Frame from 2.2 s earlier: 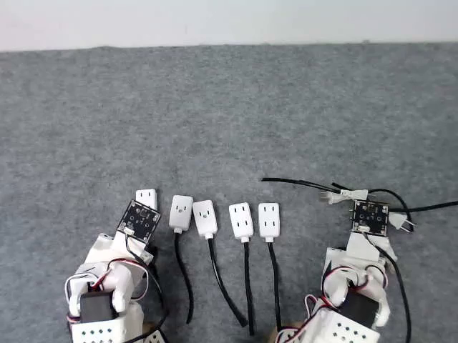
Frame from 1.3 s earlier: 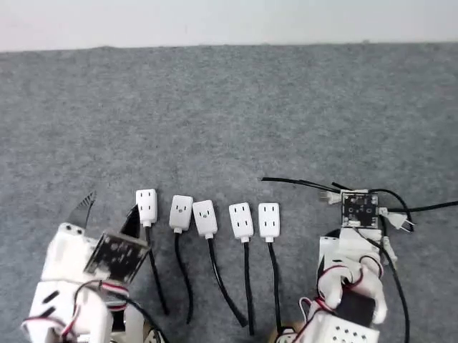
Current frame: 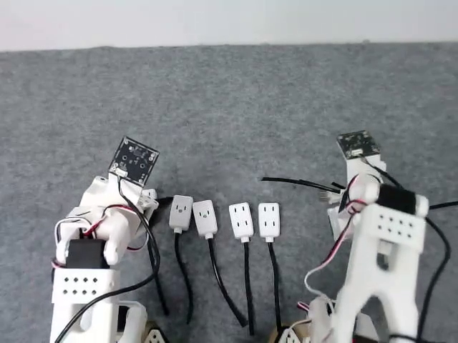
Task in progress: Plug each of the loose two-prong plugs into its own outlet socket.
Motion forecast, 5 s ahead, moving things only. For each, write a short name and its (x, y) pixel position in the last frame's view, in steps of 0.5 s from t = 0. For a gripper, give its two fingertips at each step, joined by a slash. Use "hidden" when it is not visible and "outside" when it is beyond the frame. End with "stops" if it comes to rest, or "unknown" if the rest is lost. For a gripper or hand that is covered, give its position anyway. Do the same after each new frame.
white two-prong plug with black cord: (365, 214) (365, 214) (365, 214) (365, 214) (358, 212) (355, 213) (350, 223) (345, 235) (344, 239) (345, 239) (348, 237)
white two-prong plug with black cord: (328, 189) (328, 189) (328, 189) (328, 189) (322, 182) (319, 175) stops
white two-prong plug with black cord: (378, 208) (378, 208) (378, 208) (376, 204) (374, 204) hidden hidden (354, 207) stops
white two-prong plug with black cord: (401, 210) (401, 210) (401, 210) (401, 210) (389, 204) (382, 206) stops
left gripper: (133, 186)/(176, 197) (135, 188)/(178, 199) (135, 188)/(178, 199) (135, 188)/(178, 199) (143, 189)/(184, 205) stops
right gripper: (354, 218)/(386, 218) (361, 233)/(389, 234) (372, 247)/(394, 249) (378, 234)/(387, 237) (382, 189)/(389, 190) (374, 153)/(384, 151) (358, 193)/(379, 187) (340, 252)/(374, 240) (337, 275)/(375, 261) (340, 278)/(365, 268) (337, 279)/(350, 275)

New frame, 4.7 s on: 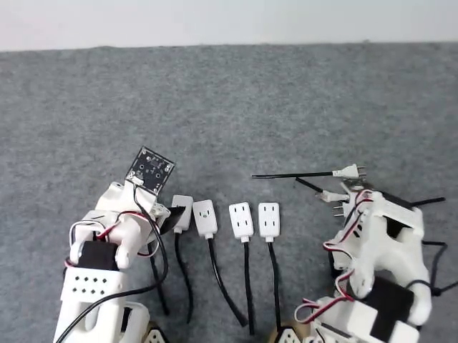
white two-prong plug with black cord: (345, 239) (351, 236) hidden (383, 171) (372, 150) (333, 216) (339, 225) (339, 225) (340, 226) (341, 227) (339, 221)
white two-prong plug with black cord: (354, 207) (354, 207) (358, 196) stops
white two-prong plug with black cord: (381, 207) (381, 207) (376, 195) stops
right gripper: (339, 280)/(358, 273) (336, 279)/(345, 276) (376, 214)/(383, 213) (369, 168)/(377, 165) (347, 118)/(356, 115) (343, 218)/(352, 214) (351, 239)/(372, 225) (365, 250)/(390, 232) (365, 249)/(384, 235) (366, 248)/(379, 238) (364, 241)/(372, 235)

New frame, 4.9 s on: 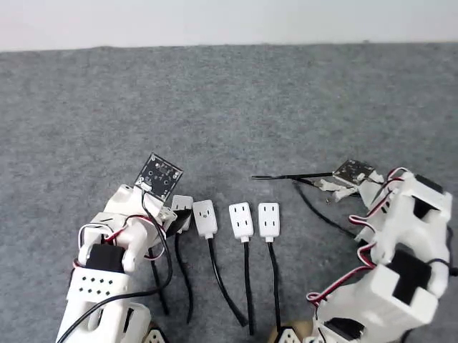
white two-prong plug with black cord: (341, 227) (331, 194) (320, 161) (288, 104) (258, 57) (235, 75) (247, 105) (259, 136) (270, 166) hidden hidden
left gripper: (152, 191)/(192, 209) (156, 191)/(195, 211) (159, 191)/(197, 212) (174, 164)/(216, 195) (203, 133)/(252, 175) (199, 99)/(254, 149) (200, 105)/(252, 154) (201, 110)/(250, 159) (203, 116)/(248, 164) (125, 132)/(181, 142) (70, 152)/(127, 149)
right gripper: (366, 247)/(374, 241) (354, 217)/(362, 210) (343, 186)/(350, 180) (301, 134)/(309, 129) (250, 74)/(265, 71) (230, 97)/(247, 90) (232, 120)/(247, 112) (233, 143)/(247, 133) (234, 166)/(248, 155) (261, 197)/(270, 191) (262, 220)/(270, 216)

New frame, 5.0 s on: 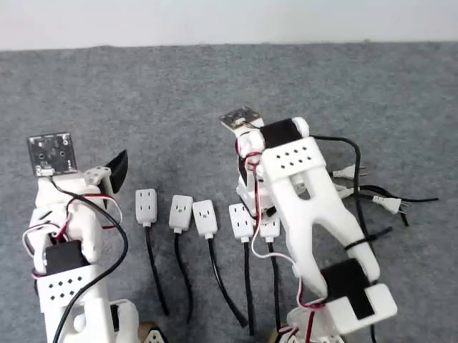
white two-prong plug with black cord: hidden hidden hidden hidden hidden hidden (256, 185) (248, 185) (238, 200) (228, 219) (218, 237)
left gripper: (70, 152)/(127, 149) (73, 153)/(130, 150) (77, 154)/(133, 151) (80, 155)/(136, 152) (83, 155)/(138, 154) (86, 156)/(141, 155) (88, 156)/(143, 156) (89, 156)/(144, 156) stops
right gripper: (262, 220)/(270, 216) (264, 221)/(273, 217) (267, 222)/(275, 218) (268, 223)/(276, 219) (267, 224)/(275, 220) (265, 225)/(274, 220) (264, 226)/(273, 221) (262, 227)/(271, 221) (262, 230)/(271, 223) (262, 233)/(272, 224) (262, 236)/(273, 226)

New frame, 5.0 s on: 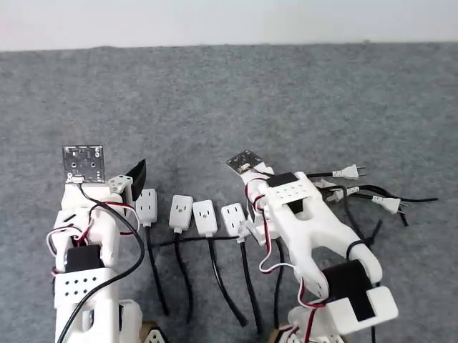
white two-prong plug with black cord: (218, 237) (258, 202) (298, 166) (333, 125) (353, 100) (356, 105) stops
white outlet socket with black cord: (276, 254) (313, 225) (351, 196) (383, 154) (398, 120) stops
white two-prong plug with black cord: (358, 196) (358, 196) (358, 196) (358, 196) (358, 196) (358, 196) (358, 196) (357, 197) (352, 201) (343, 207) (335, 214)
white two-prong plug with black cord: (375, 194) (375, 194) (375, 194) (375, 194) (375, 194) (375, 194) (375, 194) (374, 199) (369, 211) (362, 221) (350, 231)
left gripper: (92, 156)/(145, 158) (93, 156)/(146, 158) (94, 156)/(147, 158) (96, 156)/(149, 158) (99, 157)/(151, 160) (102, 159)/(154, 163) stops
right gripper: (262, 236)/(273, 226) (304, 204)/(316, 196) (347, 173)/(359, 166) (381, 130)/(394, 125) (394, 100)/(408, 96) (394, 112)/(413, 107) (389, 142)/(412, 129) (380, 195)/(399, 175) (379, 224)/(393, 207) (379, 230)/(389, 219) (364, 245)/(371, 236)

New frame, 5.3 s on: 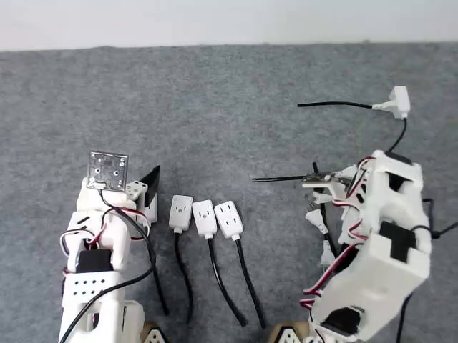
white two-prong plug with black cord: (318, 176) (318, 176) (318, 176) (319, 177) (315, 190) (310, 203) (310, 203) (310, 203) hidden hidden hidden
white two-prong plug with black cord: (323, 225) (323, 225) (323, 225) (323, 225) (323, 225) (323, 225) hidden hidden hidden hidden (309, 207)
white two-prong plug with black cord: (331, 247) (331, 248) (331, 248) (331, 248) (331, 248) (331, 248) (331, 248) (312, 225) (308, 221) (322, 238) (336, 255)
left gripper: (109, 159)/(160, 165) (109, 159)/(160, 165) (109, 159)/(160, 165) (109, 159)/(160, 165) (110, 159)/(160, 165) (113, 159)/(163, 165) (120, 160)/(170, 170) (124, 161)/(173, 172) stops
right gripper: (340, 268)/(347, 259) (340, 266)/(351, 250) (333, 229)/(341, 204) (328, 208)/(333, 185) (327, 208)/(331, 194) (325, 212)/(329, 203) (307, 215)/(313, 207) (299, 218)/(304, 210) (294, 216)/(301, 206) (286, 213)/(293, 201) (277, 209)/(286, 195)

